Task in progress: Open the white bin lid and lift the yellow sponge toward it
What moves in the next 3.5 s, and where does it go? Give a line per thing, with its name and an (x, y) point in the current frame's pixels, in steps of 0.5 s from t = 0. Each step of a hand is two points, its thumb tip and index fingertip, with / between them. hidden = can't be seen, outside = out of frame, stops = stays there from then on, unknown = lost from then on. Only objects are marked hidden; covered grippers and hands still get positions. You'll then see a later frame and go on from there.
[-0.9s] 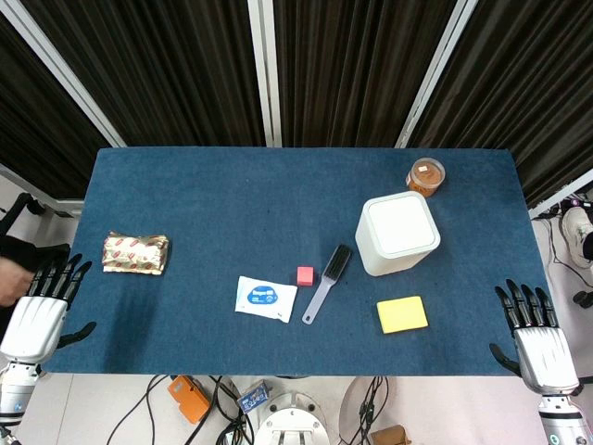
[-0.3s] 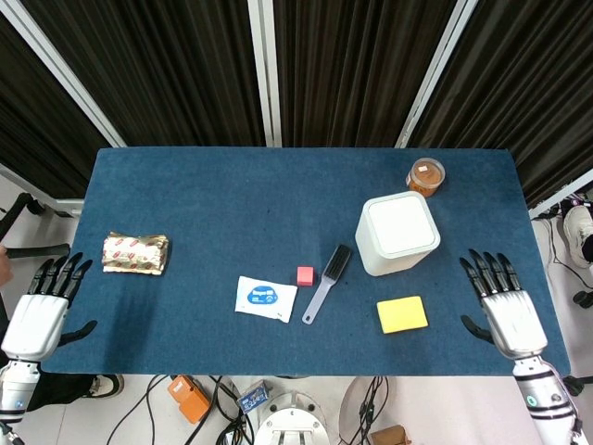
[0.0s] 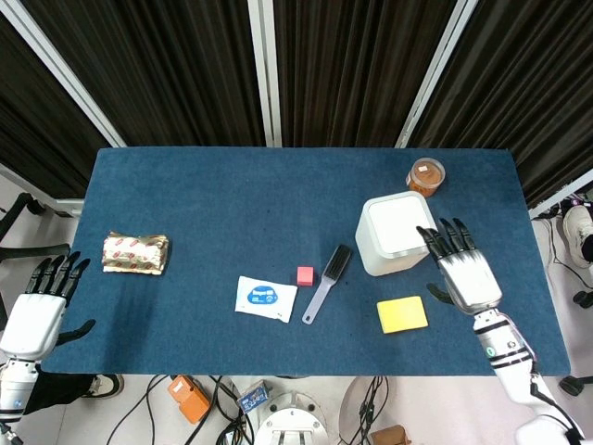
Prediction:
yellow sponge: (402, 314) (402, 314) (402, 314) (402, 314) (402, 313) (408, 298) (418, 253) (406, 222)
right robot hand: (428, 286)/(418, 227) (413, 287)/(401, 233) (435, 320)/(423, 268) (428, 347)/(404, 297) (413, 332)/(393, 289) (417, 315)/(407, 280) (424, 273)/(421, 233) (409, 240)/(405, 194)

